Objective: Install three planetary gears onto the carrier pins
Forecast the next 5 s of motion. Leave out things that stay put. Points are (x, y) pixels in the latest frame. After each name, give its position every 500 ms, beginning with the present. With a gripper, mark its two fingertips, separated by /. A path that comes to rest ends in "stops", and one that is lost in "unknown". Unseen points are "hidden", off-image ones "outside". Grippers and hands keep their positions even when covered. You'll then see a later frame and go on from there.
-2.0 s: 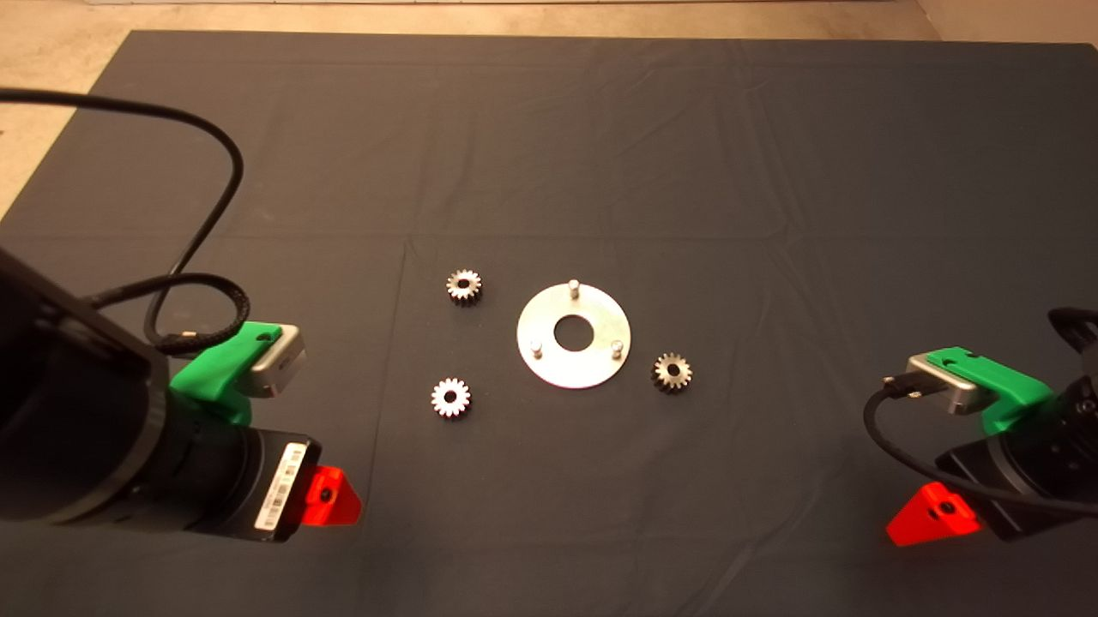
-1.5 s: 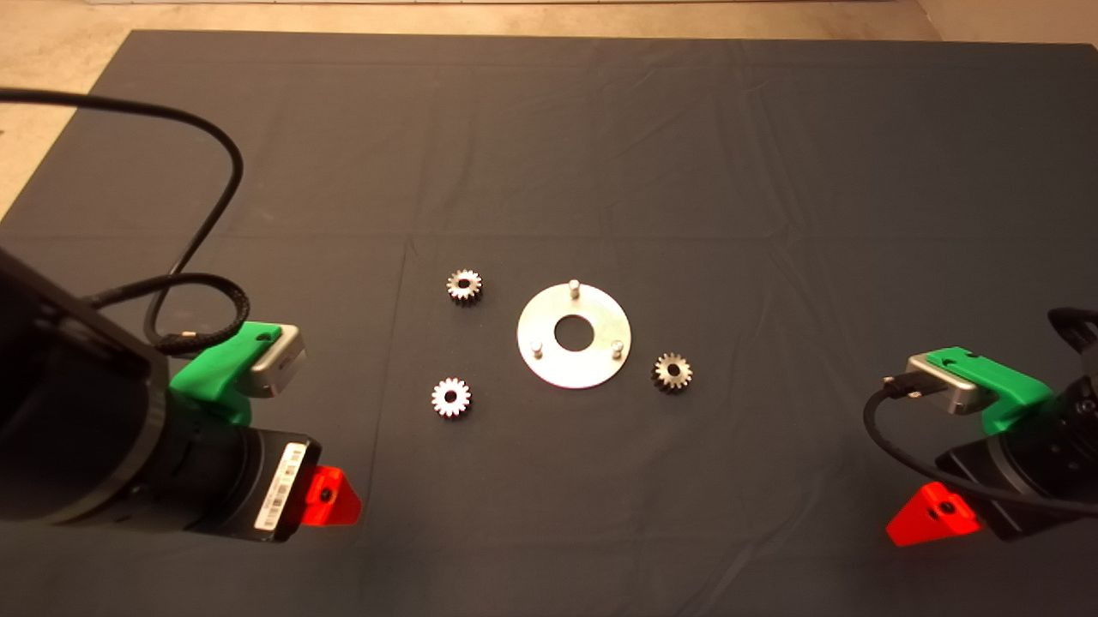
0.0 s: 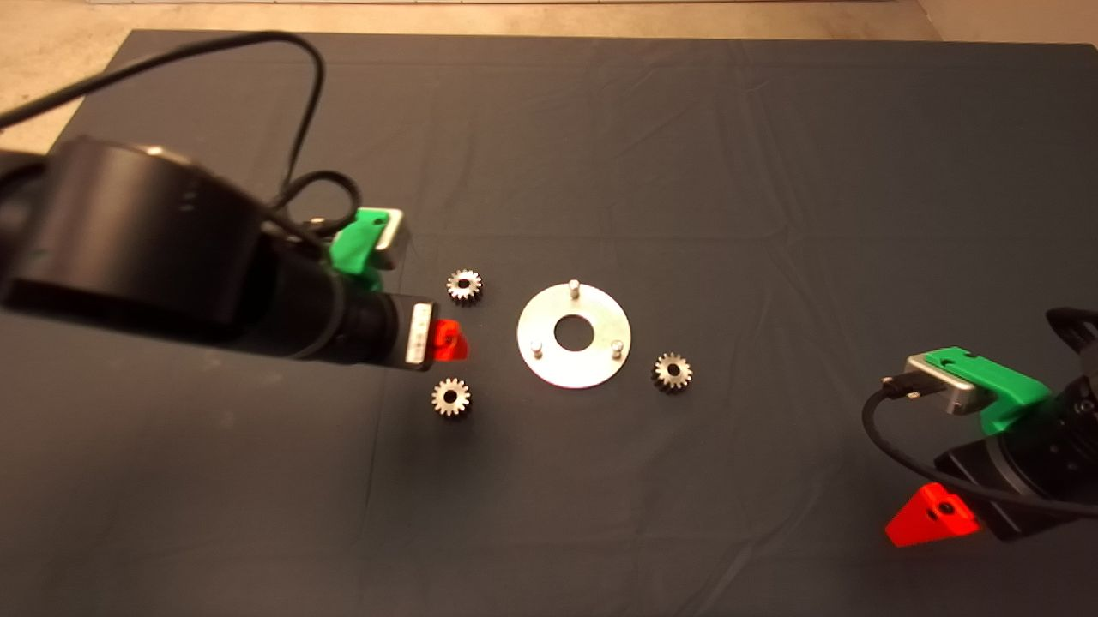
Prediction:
robot's left gripper: (365, 335)/(457, 340) (407, 324)/(493, 327) (411, 319)/(490, 319) (428, 314)/(502, 316) (424, 300)/(495, 302) (428, 291)/(497, 293) (433, 285)/(500, 287) (432, 282)/(491, 284) stops

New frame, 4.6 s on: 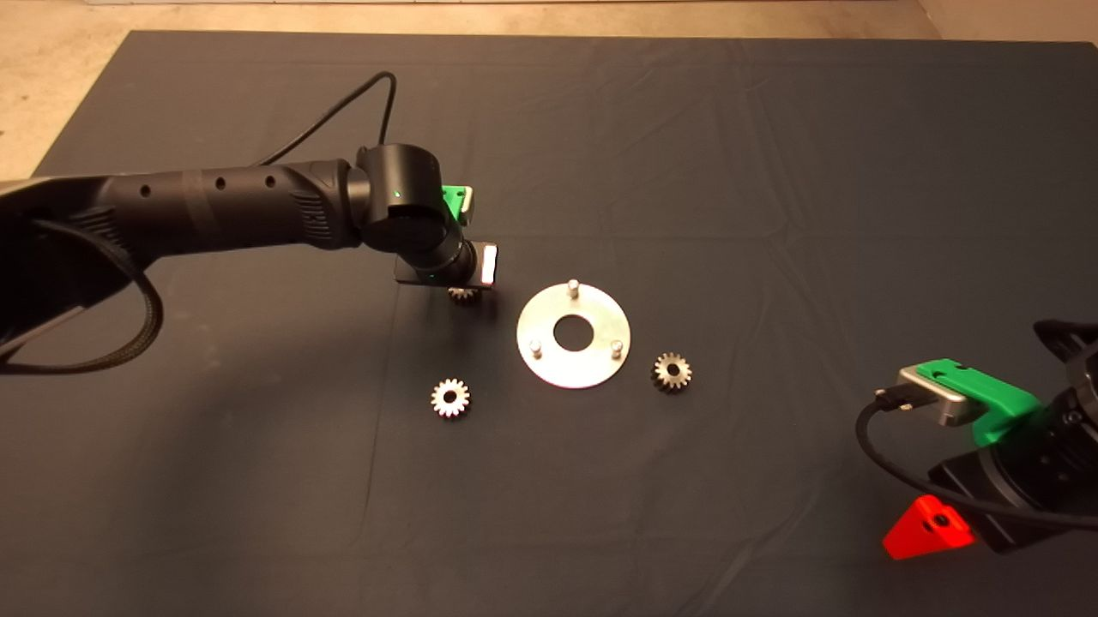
small steel gear: (463, 286) (463, 286) (463, 286) (463, 286) (463, 286) (463, 286) (463, 286) (463, 286) (463, 286) (479, 282) (511, 296)
robot's left gripper: (436, 279)/(483, 280) (437, 279)/(482, 280) (438, 280)/(481, 281) (439, 287)/(482, 288) (442, 287)/(479, 288) (453, 284)/(482, 284) (454, 284)/(480, 284) (455, 284)/(478, 284) (455, 284)/(478, 284) (470, 271)/(493, 273) (500, 283)/(523, 289)
robot's right gripper: (889, 546)/(982, 516) (889, 546)/(982, 517) (889, 546)/(982, 517) (889, 546)/(982, 517) (889, 550)/(982, 521) (889, 551)/(982, 521) (889, 550)/(982, 521) (889, 550)/(981, 520) (884, 535)/(970, 501) stops

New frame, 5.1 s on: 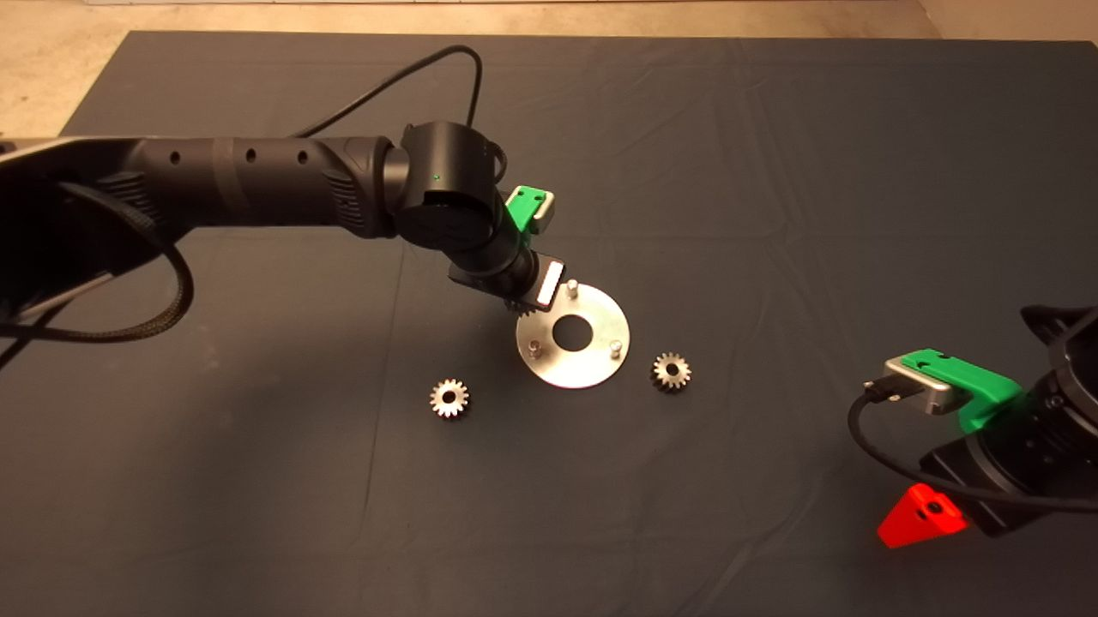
small steel gear: (522, 302) (539, 290) (560, 285) (572, 280) (578, 275) (570, 274) stops
robot's left gripper: (512, 286)/(535, 292) (532, 276)/(556, 282) (553, 275)/(577, 281) (557, 262)/(581, 266) (563, 266)/(588, 269) (556, 267)/(581, 269) (558, 268)/(582, 269) stops

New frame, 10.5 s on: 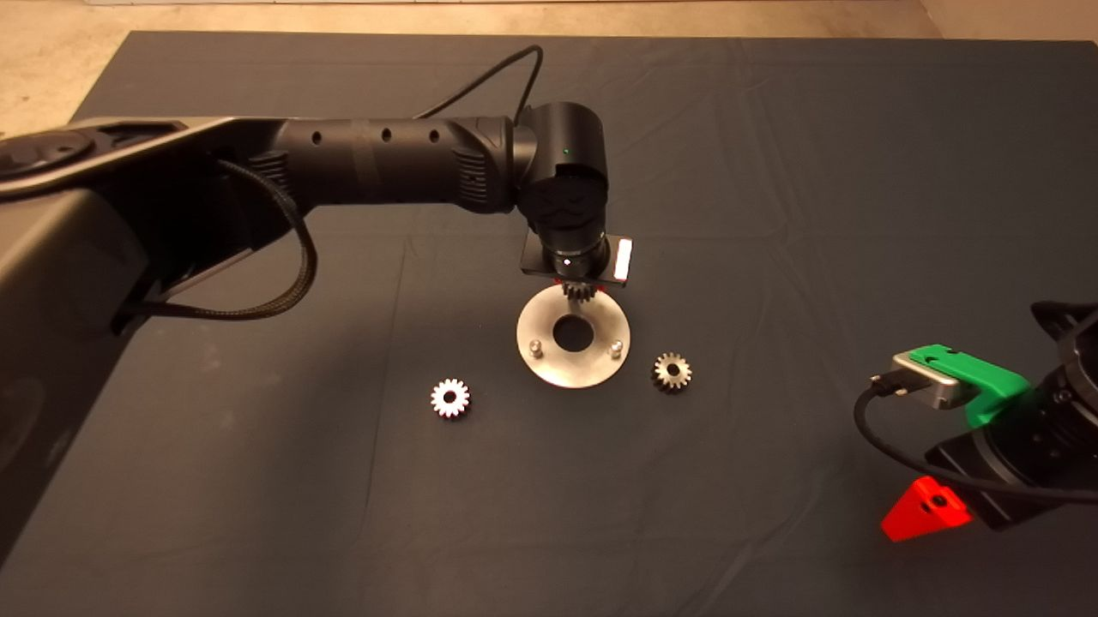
small steel gear: (578, 288) (575, 286) (571, 282) (570, 280) (570, 277) (563, 275) (557, 275) (554, 275) (549, 267) stops
robot's left gripper: (569, 280)/(592, 282) (564, 278)/(587, 280) (559, 272)/(582, 274) (559, 268)/(582, 270) (559, 268)/(581, 270) (544, 265)/(566, 267) (543, 264)/(565, 266) (541, 265)/(563, 267) (535, 251)/(557, 254) stops

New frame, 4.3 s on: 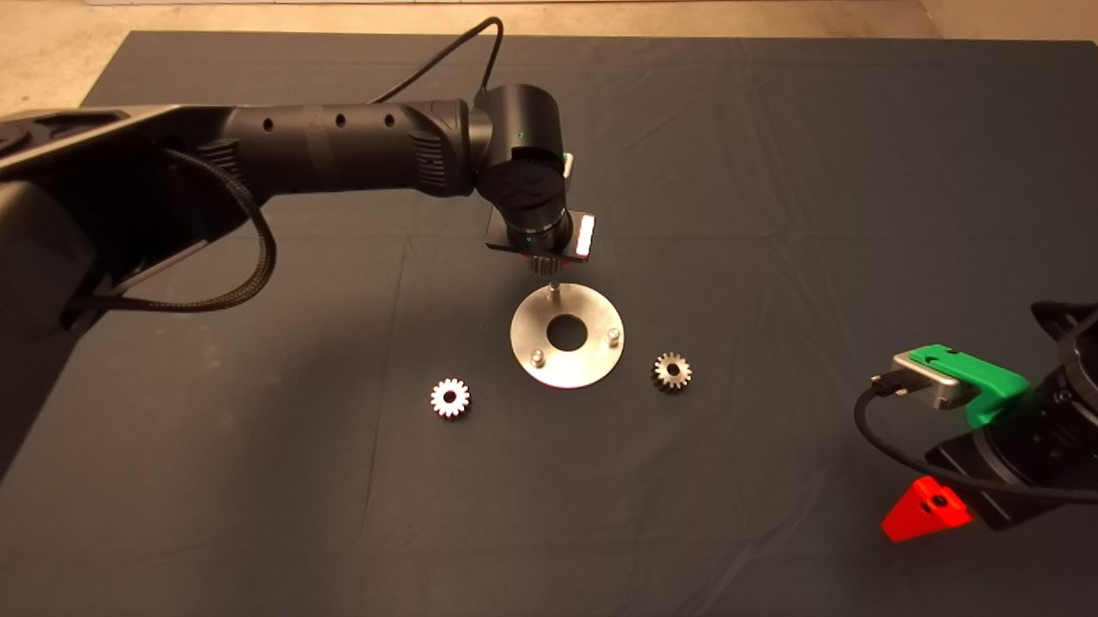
small steel gear: (546, 260) (545, 262) (544, 264) (544, 267) (540, 274) (551, 286) stops

